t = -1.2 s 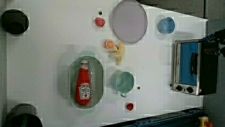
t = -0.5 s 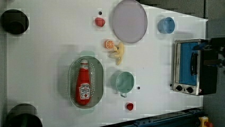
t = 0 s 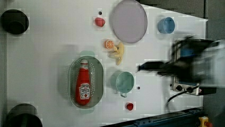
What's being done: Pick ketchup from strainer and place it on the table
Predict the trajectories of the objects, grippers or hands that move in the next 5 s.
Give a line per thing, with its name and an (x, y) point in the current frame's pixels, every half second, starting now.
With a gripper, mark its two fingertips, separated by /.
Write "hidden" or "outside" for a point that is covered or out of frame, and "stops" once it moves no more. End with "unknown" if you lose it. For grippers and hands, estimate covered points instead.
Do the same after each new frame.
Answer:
red ketchup bottle: (83, 84) (83, 84) (83, 84) (83, 84) (82, 84) (83, 84) (95, 76) (109, 67) (143, 41) (175, 41) (177, 56)
robot gripper: (137, 68)/(158, 73) (91, 97)/(107, 97) (82, 92)/(97, 92) (78, 90)/(92, 90) (75, 87)/(89, 88) (75, 87)/(88, 88) (87, 80)/(100, 81) (99, 71)/(114, 73) (134, 44)/(148, 47) (167, 41)/(180, 44) (169, 55)/(181, 58)

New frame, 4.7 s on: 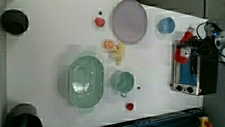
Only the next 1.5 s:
red ketchup bottle: (185, 47) (170, 63) (152, 65) (146, 66)
robot gripper: (177, 45)/(190, 48) (163, 62)/(174, 65) (151, 61)/(161, 66) (157, 50)/(168, 57)

